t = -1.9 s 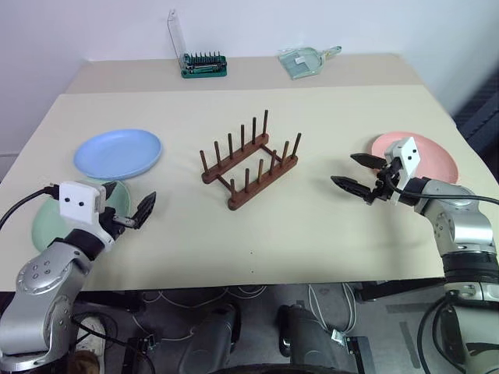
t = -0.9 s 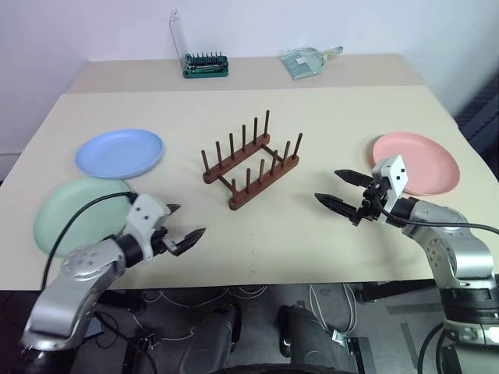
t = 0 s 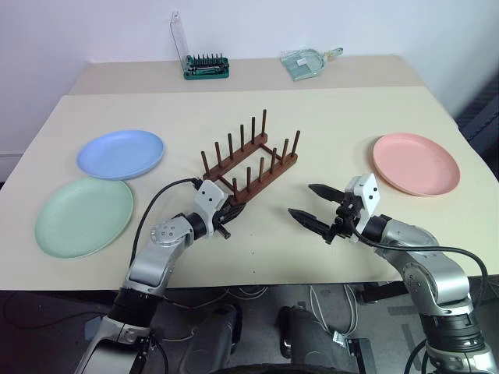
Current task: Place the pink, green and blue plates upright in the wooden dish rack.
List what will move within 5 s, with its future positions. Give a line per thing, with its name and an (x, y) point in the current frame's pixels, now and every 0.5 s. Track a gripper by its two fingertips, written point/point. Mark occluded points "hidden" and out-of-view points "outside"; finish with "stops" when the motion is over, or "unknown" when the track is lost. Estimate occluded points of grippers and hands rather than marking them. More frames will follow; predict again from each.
wooden dish rack: (251, 162) (264, 172) (276, 180) (281, 181) (280, 175) (281, 171) stops
pink plate: (415, 163) (414, 163) (412, 163) (412, 163) (412, 163) (412, 163) (413, 163) (414, 164) (419, 154) (375, 80) (348, 96)
left gripper: (228, 195)/(246, 203) (235, 203)/(244, 216) (228, 207)/(236, 227) (245, 223)/(250, 230) (246, 212)/(250, 214) (241, 204)/(244, 206) (246, 212)/(249, 214) (257, 218)/(260, 220) stops
right gripper: (308, 185)/(288, 209) (329, 202)/(309, 224) (332, 208)/(313, 228) (323, 209)/(317, 216) (316, 201)/(312, 204) (317, 202)/(314, 205) (368, 178)/(349, 195) (397, 170)/(385, 182) (397, 162)/(393, 169) (379, 81)/(374, 84) (362, 83)/(357, 85)

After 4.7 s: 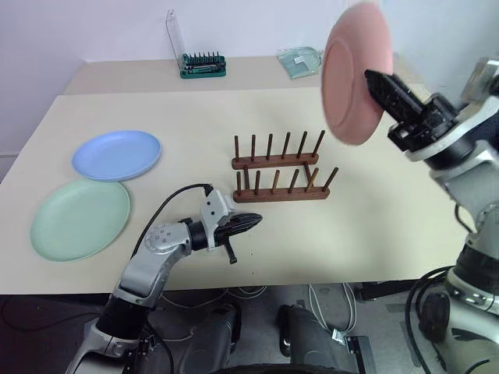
pink plate: (357, 73) (342, 111) (329, 142) (330, 143) (328, 143) stops
green plate: (81, 220) (81, 220) (81, 220) (81, 220) (81, 220) (80, 220) (78, 220) (76, 223) (17, 190) (149, 76) (221, 95)
left gripper: (260, 215)/(263, 217) (259, 215)/(262, 217) (257, 213)/(260, 216) (232, 196)/(242, 201) (118, 157)/(152, 169) (22, 216)/(40, 227) (38, 246)/(47, 253) (36, 249)/(41, 254) (0, 218)/(0, 223) (86, 72)/(80, 77) (166, 82)/(161, 86)
right gripper: (370, 69)/(365, 72) (357, 93)/(352, 94) (355, 105)/(350, 105) (367, 88)/(360, 96) (279, 131)/(265, 172) (255, 153)/(246, 192) (250, 160)/(242, 199) (251, 164)/(244, 203) (252, 160)/(245, 199) (241, 118)/(230, 163) (219, 124)/(218, 168)

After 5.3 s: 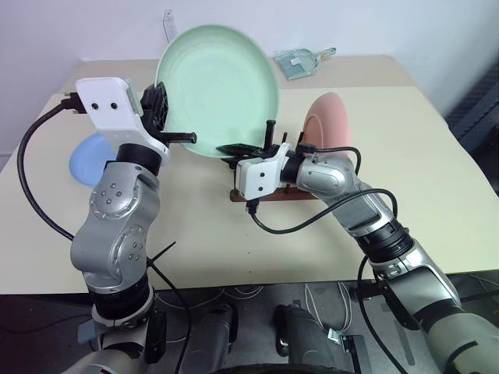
pink plate: (325, 143) (325, 143) (325, 143) (322, 142) (320, 142) (323, 142) (340, 143) stops
green plate: (217, 91) (219, 98) (256, 27) (268, 75) (281, 111) (282, 132) (282, 143) stops
blue plate: (111, 156) (111, 156) (111, 156) (108, 158) (106, 159) (106, 159) (106, 159) (108, 157) (108, 157) (107, 157) (113, 130)
left gripper: (162, 82)/(157, 86) (94, 60)/(140, 40) (78, 123)/(126, 125) (153, 158)/(188, 174) (197, 179)/(225, 203) (200, 178)/(228, 203) (200, 178)/(228, 203) (194, 171)/(225, 193) (127, 173)/(147, 189) (77, 173)/(84, 183) (77, 146)/(80, 150)
right gripper: (216, 148)/(220, 158) (218, 149)/(221, 157) (270, 70)/(246, 78) (275, 86)/(263, 89) (281, 98)/(277, 99) (282, 111)/(278, 112) (274, 111)/(268, 112) (312, 68)/(276, 87) (257, 84)/(234, 124) (214, 101)/(201, 156) (217, 107)/(204, 161)

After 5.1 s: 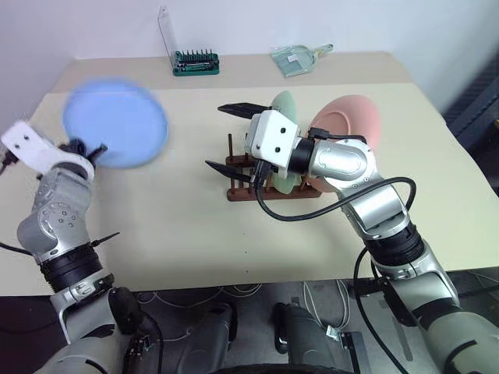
pink plate: (341, 143) (336, 143) (331, 143) (331, 143) (331, 143) (327, 142) (327, 142) (327, 142) (327, 142) (327, 142) (334, 142)
green plate: (283, 143) (278, 142) (274, 142) (274, 142) (274, 142) (270, 142) (270, 142) (270, 142) (277, 144) (289, 147) (294, 149)
blue plate: (115, 123) (195, 65) (214, 66) (211, 69) (198, 45) (207, 64) (211, 108) (224, 118) (228, 131) (229, 145) (234, 145)
left gripper: (76, 139)/(80, 143) (143, 69)/(138, 72) (159, 67)/(154, 70) (131, 60)/(154, 51) (0, 82)/(21, 66) (129, 173)/(168, 185) (141, 173)/(177, 185) (153, 178)/(188, 193) (158, 180)/(192, 197) (161, 182)/(195, 199) (170, 186)/(203, 205)
right gripper: (218, 108)/(205, 161) (213, 98)/(205, 151) (208, 128)/(211, 140) (205, 132)/(207, 139) (189, 100)/(184, 108) (218, 69)/(201, 73) (212, 99)/(201, 100) (222, 98)/(214, 99) (223, 99)/(216, 101) (223, 99)/(214, 101) (275, 73)/(255, 86)

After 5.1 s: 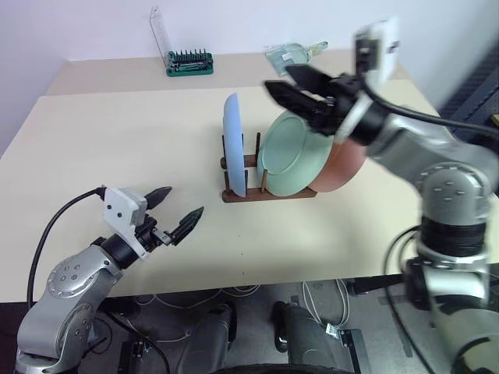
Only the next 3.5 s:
pink plate: (335, 143) (342, 143) (343, 143) (342, 143) (339, 143) (337, 143) (330, 143) (325, 143)
green plate: (296, 150) (300, 149) (294, 145) (290, 143) (289, 143) stops
blue plate: (235, 145) (239, 145) (241, 144) stops
left gripper: (172, 187)/(204, 206) (216, 201)/(239, 230) (220, 206)/(244, 234) (222, 207)/(245, 236) (225, 206)/(248, 235) (229, 204)/(250, 234) (204, 198)/(229, 223) (165, 187)/(193, 207)
right gripper: (285, 68)/(264, 83) (345, 142)/(343, 147) (323, 147)/(320, 153) (326, 144)/(323, 150) (345, 139)/(342, 146) (363, 134)/(361, 141) (372, 137)/(369, 143) (389, 144)/(387, 149)

